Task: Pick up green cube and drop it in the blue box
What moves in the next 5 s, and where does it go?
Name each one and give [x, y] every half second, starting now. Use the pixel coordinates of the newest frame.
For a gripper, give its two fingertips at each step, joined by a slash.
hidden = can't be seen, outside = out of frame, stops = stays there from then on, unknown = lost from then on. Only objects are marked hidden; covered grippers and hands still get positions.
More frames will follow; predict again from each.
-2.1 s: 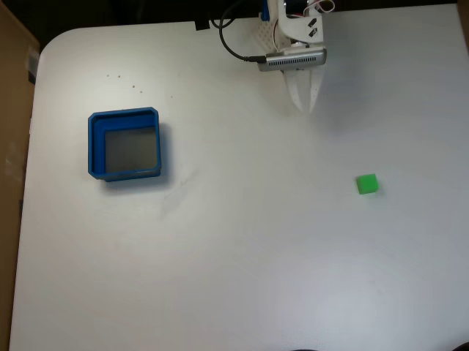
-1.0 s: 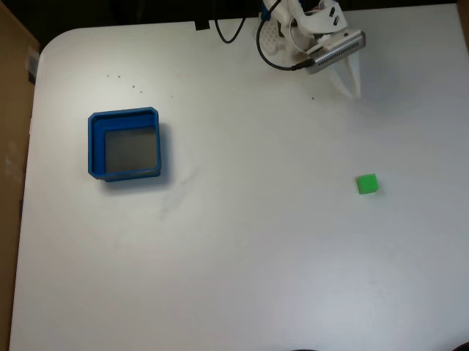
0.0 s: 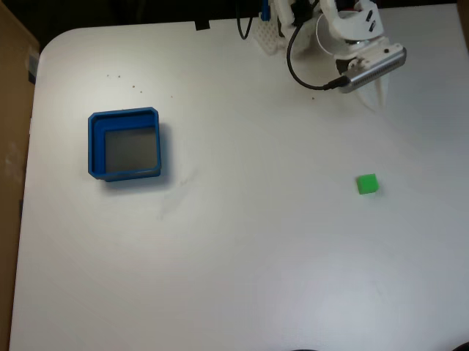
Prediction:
white robot gripper: [376, 112]/[383, 109] [373, 135]/[390, 128] [368, 156]/[395, 144] [359, 173]/[389, 161] [352, 182]/[384, 171] [349, 187]/[380, 176] [349, 187]/[380, 176] [348, 187]/[379, 177] [347, 187]/[378, 177] [351, 189]/[382, 179] [351, 192]/[382, 181]

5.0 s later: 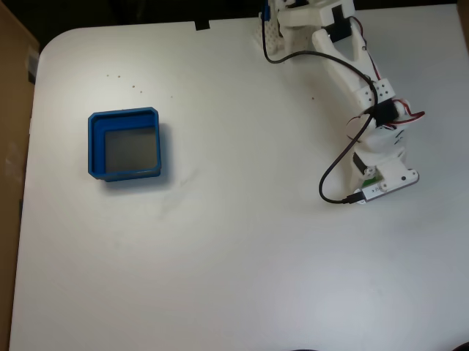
green cube: [367, 184] [367, 184] [373, 183] [377, 180] [347, 156] [296, 131] [205, 116] [148, 110] [125, 127] [116, 134] [117, 135]
white robot gripper: [351, 192]/[382, 181] [351, 192]/[382, 181] [364, 188]/[382, 181] [368, 185]/[386, 178] [338, 161]/[357, 157] [288, 134]/[306, 134] [198, 115]/[213, 126] [142, 108]/[153, 122] [118, 124]/[129, 139] [109, 132]/[119, 147] [110, 134]/[120, 148]

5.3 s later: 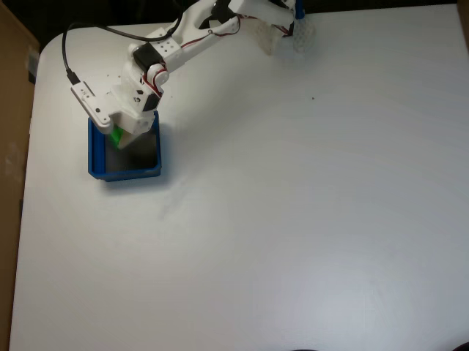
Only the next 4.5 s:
green cube: [117, 136] [120, 144] [124, 151] [127, 159] stops
white robot gripper: [111, 135]/[120, 149] [106, 116]/[118, 133] [100, 97]/[115, 117] [95, 78]/[113, 102] [140, 67]/[151, 83] [184, 56]/[190, 64] [213, 67]/[217, 71] [232, 93]/[238, 97] [261, 107]/[268, 108] [298, 111]/[305, 111]

